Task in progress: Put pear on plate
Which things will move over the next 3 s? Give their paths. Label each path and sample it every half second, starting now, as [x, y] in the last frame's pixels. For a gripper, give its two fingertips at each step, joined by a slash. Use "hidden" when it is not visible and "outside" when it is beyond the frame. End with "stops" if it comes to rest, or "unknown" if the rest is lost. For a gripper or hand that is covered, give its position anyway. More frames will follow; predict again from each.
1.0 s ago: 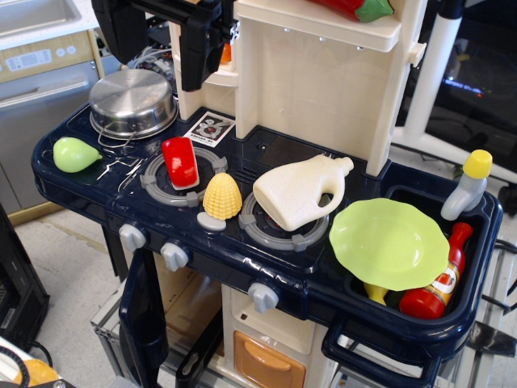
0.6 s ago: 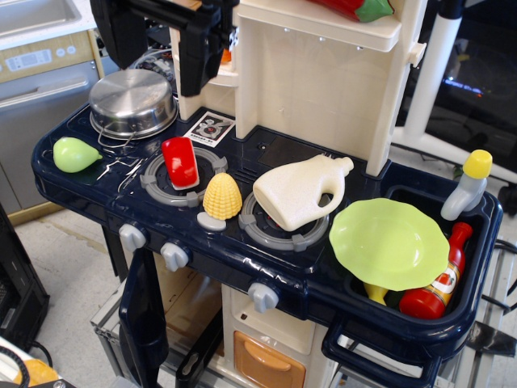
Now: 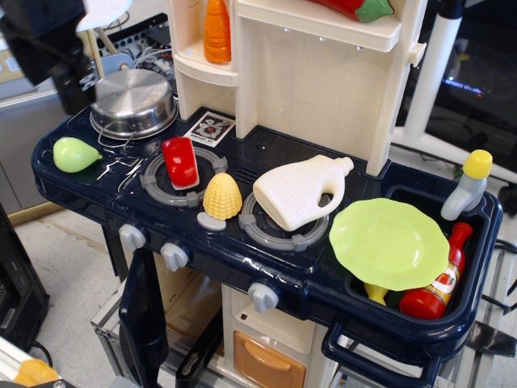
light green toy pear: [75, 154] [75, 154] [75, 154] [76, 143] [77, 124] [192, 101] [346, 126]
black robot gripper: [37, 82]/[74, 112] [51, 117]/[74, 141] [61, 139]/[74, 162] [66, 136]/[80, 159] [69, 123]/[87, 145] [171, 109]/[215, 125] [313, 141]/[376, 148]

